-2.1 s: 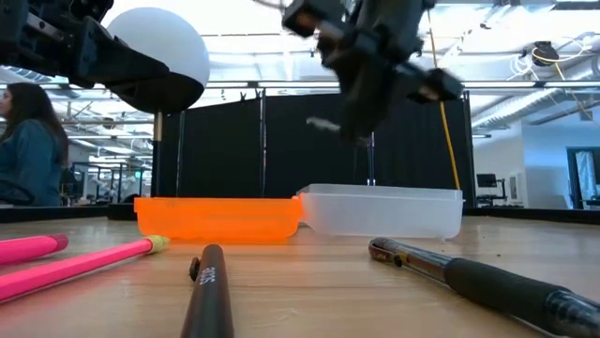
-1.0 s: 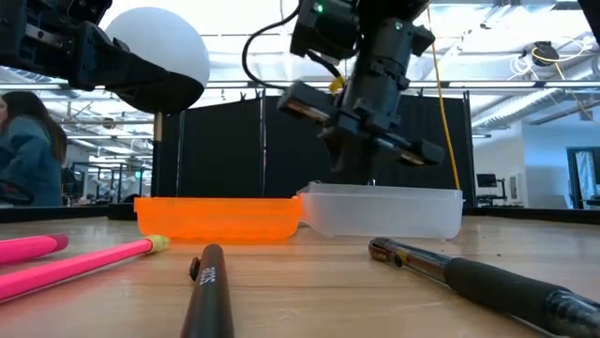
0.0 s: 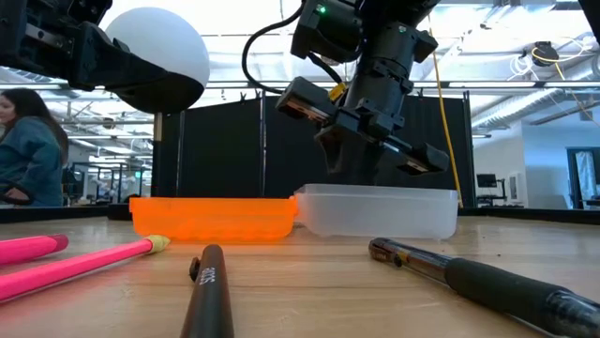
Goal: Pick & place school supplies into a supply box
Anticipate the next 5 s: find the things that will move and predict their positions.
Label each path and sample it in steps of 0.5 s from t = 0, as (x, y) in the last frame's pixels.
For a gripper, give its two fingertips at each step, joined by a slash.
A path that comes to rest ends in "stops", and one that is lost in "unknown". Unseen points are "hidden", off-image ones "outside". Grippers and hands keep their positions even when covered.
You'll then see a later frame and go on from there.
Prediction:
robot's left gripper: (168, 71)/(165, 69) (167, 74)/(164, 72) (163, 71)/(160, 69) (160, 85)/(156, 82) (65, 140)/(65, 139) outside outside outside outside outside (200, 21)/(201, 15)
robot's right gripper: (333, 206)/(344, 211) (329, 157)/(348, 168) (337, 42)/(341, 48) (349, 52)/(349, 53) (423, 70)/(423, 70) (471, 41)/(471, 41) (480, 38)/(480, 38) (479, 51)/(479, 51) (479, 47)/(479, 47) (479, 49)/(479, 49) (477, 27)/(477, 27)

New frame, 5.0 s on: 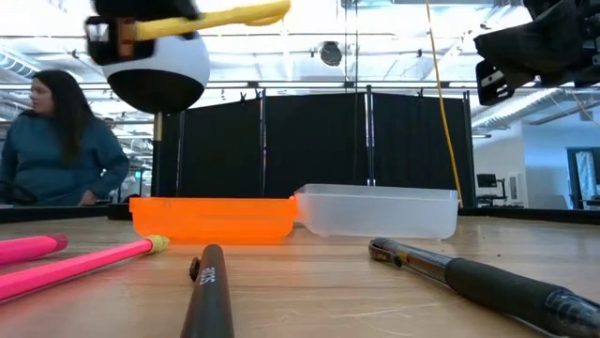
yellow highlighter: (212, 19) (327, 56) (377, 101) (323, 146) (326, 108) (357, 144) (345, 157) (332, 170) hidden hidden hidden
robot's left gripper: (200, 21)/(201, 15) (339, 53)/(341, 48) (381, 91)/(384, 87) (327, 143)/(330, 141) (324, 121)/(327, 119) (363, 152)/(367, 150) (337, 167)/(341, 166) (337, 170)/(340, 169) (335, 196)/(339, 195) (351, 191)/(365, 186) (380, 64)/(389, 54)
robot's right gripper: (477, 27)/(477, 27) (475, 2)/(475, 2) (475, 1)/(475, 1) (474, 6)/(474, 6) (475, 14)/(475, 14) outside outside outside outside stops

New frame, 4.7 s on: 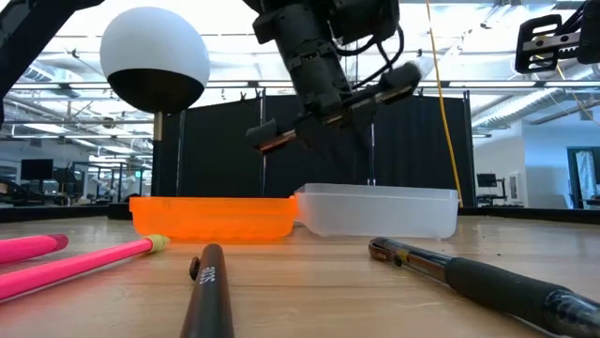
robot's left gripper: (363, 185)/(377, 178) (304, 34)/(305, 33) (248, 36)/(248, 36) (181, 55)/(181, 55) (147, 77)/(147, 77) (174, 71)/(174, 70) (175, 78)/(172, 74) (172, 99)/(170, 96) (178, 102)/(176, 99) stops
robot's right gripper: outside outside outside outside (495, 21)/(495, 21) outside outside (365, 38)/(381, 54) (406, 138)/(465, 165) (465, 310)/(537, 320) outside

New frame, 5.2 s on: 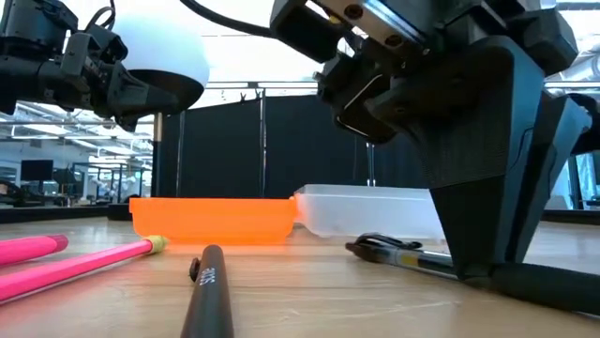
black gel pen with rubber grip: (486, 275) (151, 248) hidden hidden hidden hidden hidden hidden hidden hidden hidden
robot's left gripper: (178, 100)/(176, 97) (177, 103)/(176, 100) (175, 114)/(174, 112) (176, 114)/(174, 112) (171, 89)/(168, 85) (173, 85)/(170, 82) (165, 119)/(163, 114) (115, 115)/(111, 107) (72, 84)/(62, 75) outside outside
robot's right gripper: outside (379, 122)/(379, 122) (324, 67)/(325, 67) (331, 124)/(331, 124) (379, 40)/(379, 40) (393, 42)/(393, 42) (434, 69)/(434, 69) (450, 115)/(450, 115) (462, 80)/(462, 80) (463, 72)/(463, 72) (469, 39)/(469, 39)

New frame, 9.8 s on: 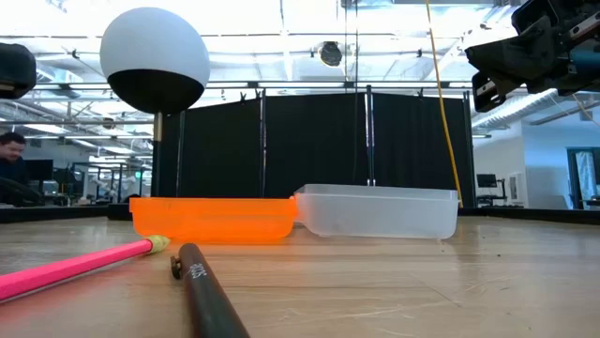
pink highlighter: hidden hidden (155, 88) (334, 116) (337, 153) (329, 186) hidden hidden hidden hidden hidden
robot's left gripper: outside outside (178, 102)/(167, 106) (342, 123)/(336, 127) (346, 164)/(339, 167) (330, 205)/(323, 208) (334, 204)/(314, 213) (341, 147)/(322, 159) outside (146, 19)/(140, 15) outside
robot's right gripper: (469, 44)/(469, 44) (469, 44)/(469, 44) (470, 50)/(470, 50) (471, 61)/(471, 61) (469, 40)/(469, 40) (468, 37)/(468, 37) (468, 37)/(468, 37) (468, 37)/(468, 37) (468, 29)/(468, 29) (469, 18)/(469, 18) (469, 37)/(469, 37)

